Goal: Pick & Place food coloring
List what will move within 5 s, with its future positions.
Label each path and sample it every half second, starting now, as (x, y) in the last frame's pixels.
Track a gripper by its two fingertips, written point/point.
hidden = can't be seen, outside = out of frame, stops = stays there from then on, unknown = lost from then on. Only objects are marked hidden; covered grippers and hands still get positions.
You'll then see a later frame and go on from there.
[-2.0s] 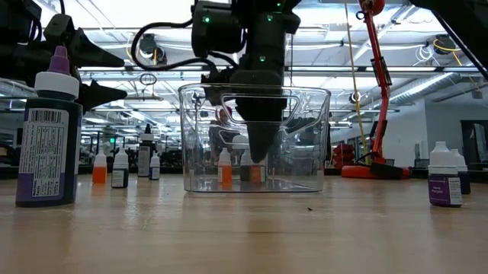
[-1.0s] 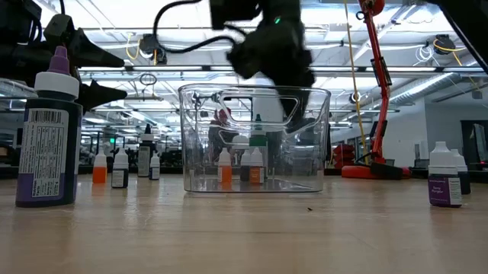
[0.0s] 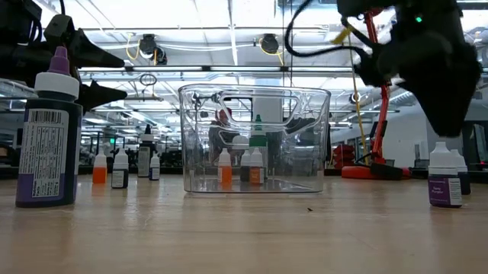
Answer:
small dark blue bottle: (459, 173) hidden hidden hidden hidden hidden (273, 142) (269, 159) (267, 166) stops
robot's right gripper: (441, 138)/(450, 137) (450, 177)/(460, 177) (450, 177)/(460, 177) (414, 172)/(416, 171) (270, 25)/(273, 28) (262, 79)/(261, 81) (272, 142)/(272, 142) (265, 158)/(265, 158) (266, 159)/(266, 159) (265, 123)/(268, 127) (329, 41)/(328, 54)

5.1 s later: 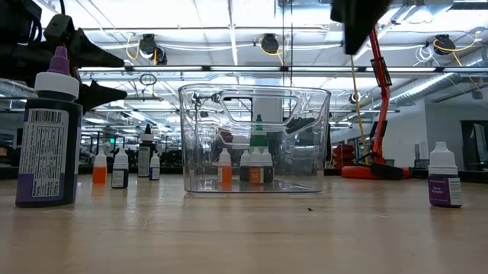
small purple bottle: (444, 175) (444, 175) (444, 175) (442, 175) (442, 175) (430, 159) (366, 77) (261, 30) (229, 82) (245, 138) (247, 158)
robot's right gripper: (354, 44)/(349, 57) (412, 88)/(405, 92) (442, 138)/(432, 138) (436, 175)/(424, 172) (438, 177)/(426, 175) (431, 176)/(427, 175) (357, 75)/(356, 77) (241, 5)/(241, 8) (227, 94)/(227, 95) (247, 148)/(247, 148) (250, 167)/(249, 167)

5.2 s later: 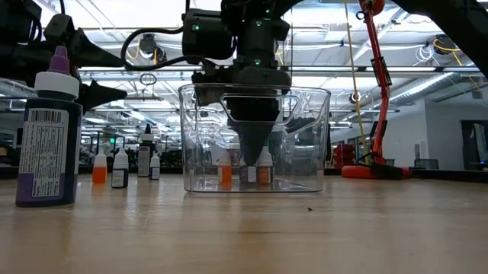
robot's right gripper: (249, 167)/(249, 168) (244, 117)/(247, 124) (373, 19)/(380, 34) outside outside outside outside outside outside (360, 95)/(361, 95) outside

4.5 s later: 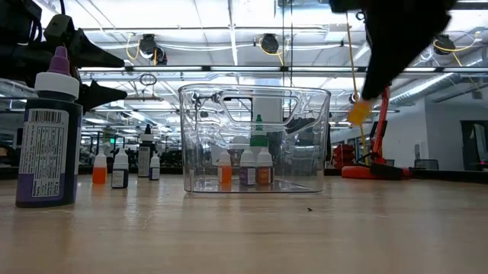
small yellow bottle: (363, 108) hidden (216, 30) (258, 114) (273, 152) (275, 164) stops
robot's right gripper: (360, 95)/(361, 95) outside (219, 32)/(220, 35) (270, 125)/(270, 126) (272, 153)/(272, 154) (275, 162)/(276, 162) (273, 135)/(276, 137) (376, 27)/(384, 36) outside outside outside

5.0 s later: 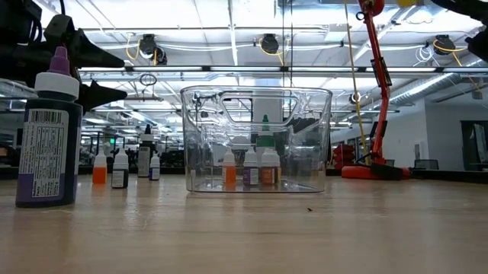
large blue bottle: hidden hidden hidden hidden (246, 46) (285, 89) (304, 110) (309, 112) (314, 127) (321, 142) (322, 142)
clear plastic bin: (256, 139) (256, 139) (256, 139) (256, 139) (256, 139) (256, 139) (256, 139) (259, 139) (264, 139) (270, 139) (271, 139)
robot's right gripper: outside outside (371, 9)/(365, 34) outside (244, 42)/(247, 52) (283, 87)/(286, 94) (303, 107)/(304, 113) (306, 108)/(309, 114) (305, 115)/(307, 122) (321, 139)/(323, 146) (316, 138)/(320, 146)

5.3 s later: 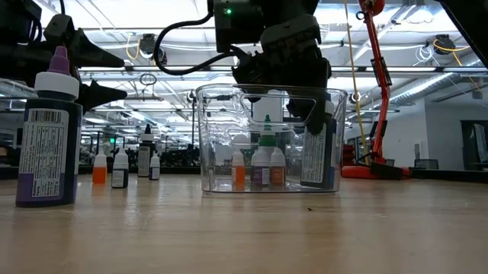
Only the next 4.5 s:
large blue bottle: (321, 142) (319, 140) (316, 140) (316, 142) (304, 113) (319, 107) (316, 112) (337, 76) (438, 84) (480, 131)
robot's right gripper: (315, 138)/(320, 146) (313, 138)/(319, 146) (310, 132)/(318, 143) (309, 134)/(315, 143) (298, 105)/(304, 116) (314, 102)/(317, 110) (312, 108)/(312, 114) (320, 75)/(321, 82) (432, 84)/(433, 88) (476, 128)/(475, 131)

